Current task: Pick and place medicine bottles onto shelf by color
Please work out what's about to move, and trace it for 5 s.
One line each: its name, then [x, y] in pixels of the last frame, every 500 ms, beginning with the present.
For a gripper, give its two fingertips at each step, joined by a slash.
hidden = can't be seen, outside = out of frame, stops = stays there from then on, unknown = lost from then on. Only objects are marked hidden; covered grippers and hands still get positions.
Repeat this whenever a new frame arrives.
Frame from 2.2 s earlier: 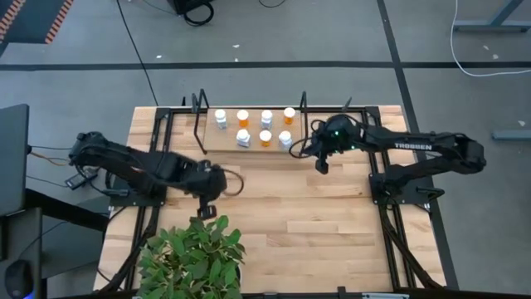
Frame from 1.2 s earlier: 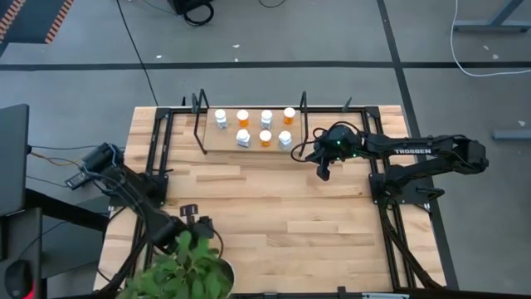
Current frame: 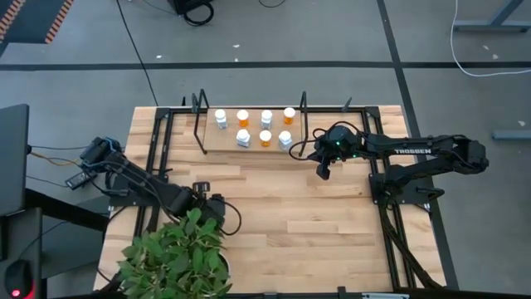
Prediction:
robot's left gripper: [211, 212]/[211, 213] [194, 205]/[194, 206] [193, 213]/[188, 218] [198, 221]/[185, 234] [206, 225]/[192, 237] [217, 220]/[205, 233] [213, 227]/[198, 238] [206, 230]/[190, 239] [211, 229]/[197, 238] [210, 237]/[195, 244] [211, 240]/[195, 246]

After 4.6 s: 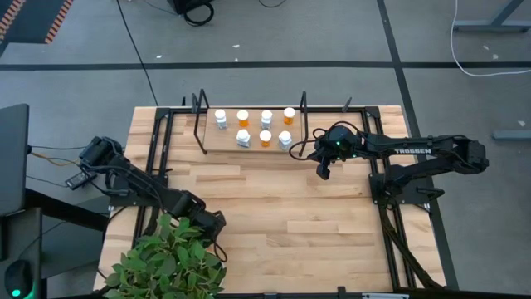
robot's left gripper: [211, 237]/[196, 245] [211, 240]/[195, 246] [209, 240]/[198, 245] [216, 231]/[205, 237] [234, 200]/[226, 209] [235, 175]/[232, 187] [225, 146]/[228, 158] [217, 133]/[222, 143] stops

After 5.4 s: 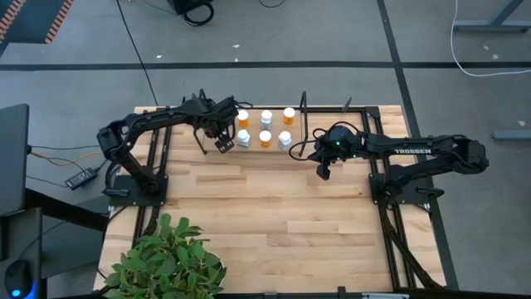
robot's left gripper: [216, 132]/[224, 142] [218, 129]/[228, 144] [221, 126]/[231, 142] [238, 123]/[244, 137] [229, 151]/[229, 152] [210, 164]/[210, 164] [207, 171]/[207, 172] stops
robot's right gripper: [308, 158]/[308, 158] [309, 159]/[309, 159] [309, 159]/[309, 159] [308, 152]/[308, 152] [328, 146]/[328, 146] [332, 145]/[332, 145] [328, 152]/[328, 152] [326, 162]/[326, 162] stops

